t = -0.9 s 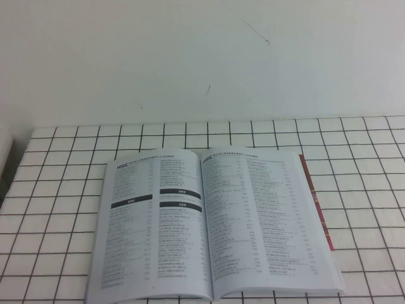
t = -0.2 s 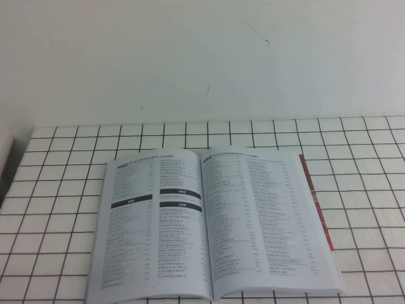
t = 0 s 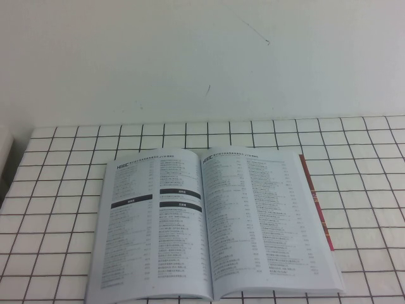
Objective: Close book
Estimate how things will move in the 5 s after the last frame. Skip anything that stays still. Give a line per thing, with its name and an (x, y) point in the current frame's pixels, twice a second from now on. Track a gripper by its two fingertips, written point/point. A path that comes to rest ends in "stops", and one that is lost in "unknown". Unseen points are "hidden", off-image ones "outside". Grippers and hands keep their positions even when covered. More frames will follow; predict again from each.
white paperback catalogue book: (211, 221) (211, 221) (211, 221) (211, 221) (211, 221) (211, 221) (211, 221) (211, 221) (224, 218) (244, 216) (265, 215)
left gripper: outside outside outside outside outside (4, 282)/(7, 288) (63, 248)/(65, 257) (96, 225)/(97, 233) (136, 211)/(135, 219) outside outside
right gripper: outside outside outside outside outside outside (344, 221)/(347, 231) (308, 263)/(312, 272) (307, 261)/(311, 270) outside outside

